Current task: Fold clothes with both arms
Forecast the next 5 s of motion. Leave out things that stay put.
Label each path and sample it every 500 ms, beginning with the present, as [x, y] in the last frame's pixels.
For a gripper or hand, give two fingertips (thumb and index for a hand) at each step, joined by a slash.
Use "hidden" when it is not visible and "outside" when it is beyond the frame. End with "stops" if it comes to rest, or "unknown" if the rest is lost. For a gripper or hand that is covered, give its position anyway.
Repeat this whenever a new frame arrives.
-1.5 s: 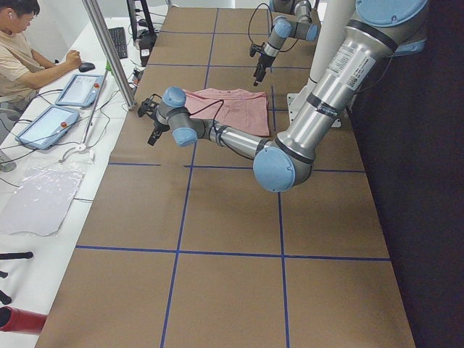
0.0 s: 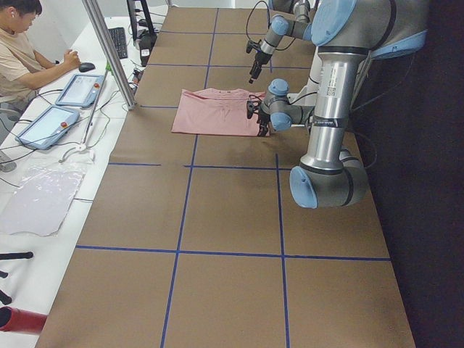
hand on the left: [68, 50]/[72, 51] [68, 49]/[73, 50] [68, 50]/[73, 50] [68, 50]/[73, 51] [69, 50]/[73, 51] [69, 51]/[74, 51] [69, 51]/[74, 51] [69, 51]/[73, 52] [70, 51]/[74, 52] [45, 41]/[47, 37] [22, 32]/[22, 22]
robot's left gripper: [259, 136]/[258, 123] [263, 137]/[263, 128] stops
robot's right gripper: [250, 83]/[250, 75] [250, 83]/[250, 75] [250, 83]/[250, 75] [249, 83]/[250, 75] [249, 86]/[251, 79] [247, 95]/[250, 87] [249, 98]/[252, 91] stops

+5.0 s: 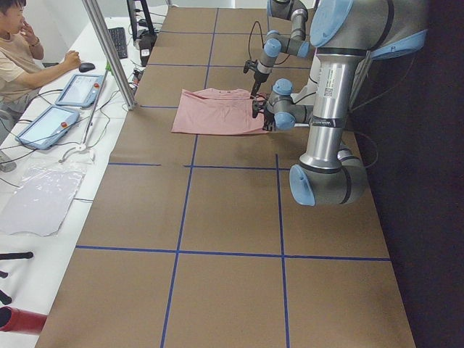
robot's left gripper: [264, 129]/[264, 129] [264, 130]/[264, 130] [264, 130]/[264, 130] [264, 130]/[264, 130] [264, 129]/[264, 129] [266, 117]/[266, 117] [273, 93]/[273, 93] [261, 98]/[261, 98] [232, 107]/[232, 107] [183, 125]/[184, 122] [170, 131]/[178, 119]
robot's right gripper: [252, 99]/[254, 93] [258, 101]/[260, 95] [260, 102]/[262, 96] [260, 101]/[261, 98] [260, 99]/[260, 99] [260, 91]/[261, 91] [266, 75]/[266, 75] [259, 79]/[259, 79] [232, 84]/[232, 83] [196, 91]/[198, 88] [183, 79]/[186, 71]

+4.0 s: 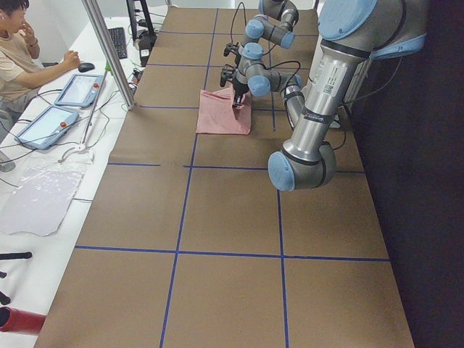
hand on the left: [22, 31]/[22, 22] [22, 31]/[22, 22] [22, 31]/[22, 22] [22, 31]/[22, 21] [22, 30]/[22, 21] [22, 29]/[21, 20] [22, 29]/[21, 20] [27, 30]/[25, 22] [38, 36]/[37, 30] [52, 42]/[54, 40] [67, 49]/[71, 50]
robot's left gripper: [232, 107]/[232, 107] [183, 125]/[184, 122] [170, 131]/[178, 119] [161, 139]/[173, 126] [141, 177]/[160, 164] [140, 221]/[161, 205] [168, 255]/[184, 231] [186, 257]/[197, 231] [187, 256]/[198, 230] [185, 254]/[197, 229] [185, 258]/[197, 233]
robot's right gripper: [232, 84]/[232, 84] [196, 91]/[197, 88] [183, 79]/[186, 71] [187, 61]/[189, 54] [200, 32]/[199, 26] [228, 18]/[227, 12] [245, 9]/[246, 4] [244, 9]/[245, 3] [237, 8]/[237, 2] stops

